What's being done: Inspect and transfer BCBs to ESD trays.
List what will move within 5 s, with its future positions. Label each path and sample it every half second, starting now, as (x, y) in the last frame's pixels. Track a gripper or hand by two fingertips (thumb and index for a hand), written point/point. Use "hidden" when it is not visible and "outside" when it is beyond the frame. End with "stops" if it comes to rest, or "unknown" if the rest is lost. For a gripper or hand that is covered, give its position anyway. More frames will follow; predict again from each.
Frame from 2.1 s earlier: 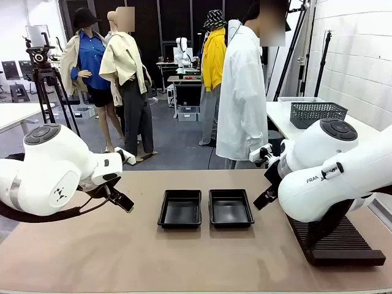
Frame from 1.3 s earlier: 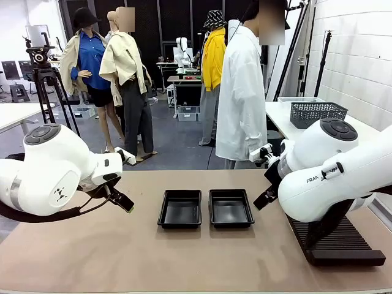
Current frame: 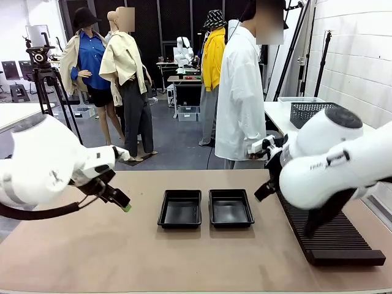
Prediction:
hand on the left: (261, 156)/(257, 159) (262, 154)/(258, 159) (261, 152)/(258, 156) (269, 146)/(267, 150) (290, 133)/(290, 137) (311, 120)/(313, 123) (320, 107)/(320, 111) (312, 92)/(312, 96) (303, 85)/(305, 90) (300, 83)/(304, 87) (300, 80)/(304, 82)
robot's left gripper: (128, 209)/(109, 200) (96, 180)/(84, 183) (62, 161)/(64, 176) (15, 158)/(25, 180) (0, 151)/(13, 173) outside/(13, 169) stops
robot's right gripper: (277, 187)/(258, 200) (289, 168)/(269, 169) (321, 154)/(310, 141) (358, 152)/(362, 131) (369, 160)/(378, 138) (367, 157)/(376, 136) stops

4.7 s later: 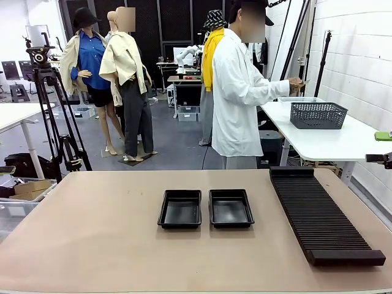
green circuit board: (304, 83) (303, 81) (304, 81) (306, 80) (304, 79) (297, 87) (286, 129) (298, 184) (311, 197) stops
hand on the left: (300, 81)/(304, 85) (300, 80)/(304, 80) (300, 81)/(304, 83) (299, 82)/(303, 85) (298, 81)/(302, 85) (291, 88)/(293, 92) (283, 125)/(286, 131) (299, 176)/(304, 183) (313, 189)/(318, 198) (314, 189)/(324, 194) (298, 156)/(305, 160)
hand on the right: (298, 78)/(302, 81) (298, 81)/(301, 85) (296, 80)/(300, 84) (295, 80)/(300, 83) (295, 81)/(300, 85) (288, 96)/(290, 100) outside outside outside outside outside

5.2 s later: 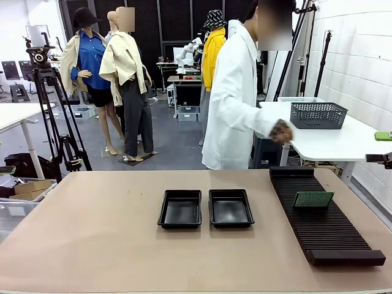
green circuit board: hidden hidden hidden hidden hidden hidden (315, 81) (316, 79) (316, 77) (312, 78) (307, 84)
hand on the left: (288, 135)/(290, 139) (272, 145)/(272, 149) (266, 148)/(264, 152) (302, 124)/(304, 128) (317, 114)/(320, 118) (320, 107)/(321, 112) (316, 89)/(318, 94) (316, 79)/(318, 85) (316, 77)/(318, 81) (310, 77)/(312, 81) (304, 82)/(305, 87)
hand on the right: outside outside outside outside outside outside outside (307, 75)/(312, 77) (307, 76)/(312, 78) (306, 83)/(310, 86) (298, 99)/(298, 104)
robot's right gripper: (366, 158)/(375, 137) (366, 158)/(375, 137) (365, 158)/(374, 137) (348, 150)/(350, 136) (333, 158)/(330, 156) (330, 162)/(331, 172) (322, 169)/(329, 184) (322, 171)/(332, 188) (319, 168)/(327, 186) (316, 181)/(323, 198) (313, 187)/(319, 203)

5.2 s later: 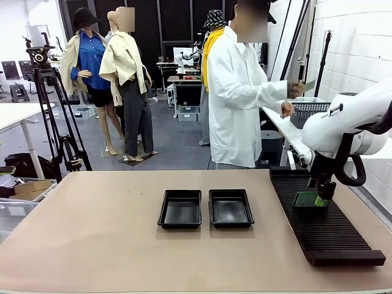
green circuit board: (306, 88) (289, 135) (294, 171) (303, 185) stops
hand on the left: (302, 86)/(303, 91) (285, 128)/(287, 137) (293, 163)/(296, 171) (303, 177)/(307, 184) (306, 178)/(310, 185) (306, 177)/(309, 184) (306, 180)/(310, 188) (275, 167)/(277, 175) (251, 150)/(250, 156) (284, 128)/(286, 133) (313, 105)/(313, 110)
robot's right gripper: (312, 188)/(318, 205) (311, 184)/(317, 200) (333, 176)/(343, 192) outside (384, 177)/outside (384, 176)/outside (383, 176)/outside (383, 176)/outside (383, 176)/outside (367, 170)/(377, 186) (345, 167)/(355, 182)

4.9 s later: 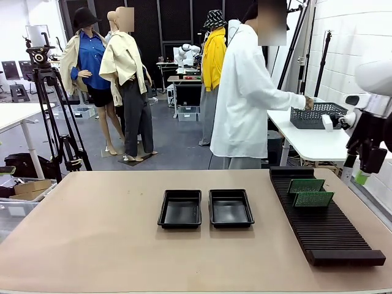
green circuit board: hidden hidden hidden hidden (319, 84) (322, 85) (324, 85) (323, 84) (321, 80) (322, 76) (322, 82)
hand on the left: (312, 103)/(312, 109) (315, 112)/(318, 116) (319, 109)/(321, 113) (320, 95)/(321, 100) (320, 84)/(321, 89) (322, 86)/(324, 90) (325, 87)/(327, 91) (327, 84)/(330, 90) (328, 77)/(331, 85) (324, 76)/(327, 79) (318, 77)/(322, 81)
hand on the right: outside outside outside outside (305, 80)/(310, 83) (309, 81)/(313, 84) (314, 83)/(317, 86) (313, 81)/(316, 84) (310, 77)/(314, 79) (312, 75)/(315, 77) (314, 74)/(318, 77)
robot's right gripper: (348, 167)/(358, 183) (333, 166)/(343, 180) (320, 168)/(329, 183) (314, 174)/(322, 189) (313, 179)/(320, 193) (315, 186)/(322, 199) (315, 191)/(322, 204) (313, 191)/(319, 203) (312, 195)/(316, 202) (312, 199)/(312, 199) (311, 199)/(312, 199)

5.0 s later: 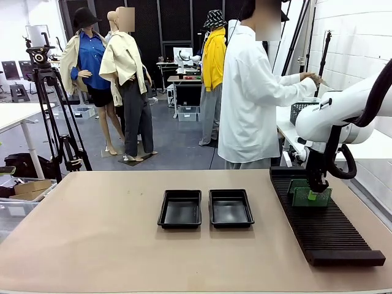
green circuit board: (312, 197) (314, 190) (318, 174) (317, 164) (306, 164) (280, 160) (258, 165) (241, 166) (223, 176) (203, 187) (194, 192)
hand on the left: (318, 77)/(322, 81) (320, 88)/(322, 92) (318, 89)/(321, 93) (318, 90)/(320, 95) (316, 97)/(319, 101) (305, 102)/(307, 107) (291, 111)/(293, 116) (265, 140)/(264, 146) (242, 154)/(239, 159) (238, 153)/(235, 159) (238, 153)/(235, 159)
hand on the right: (314, 74)/(318, 77) (315, 79)/(318, 81) (310, 78)/(313, 81) (306, 77)/(309, 80) outside outside outside outside outside outside outside
robot's right gripper: (311, 199)/(312, 199) (314, 191)/(314, 191) (319, 171)/(319, 172) (320, 164)/(321, 165) (306, 166)/(305, 166) (276, 159)/(276, 159) (256, 162)/(255, 162) (238, 165)/(237, 165) (219, 175)/(219, 175) (203, 184)/(202, 184) (189, 191)/(188, 190)

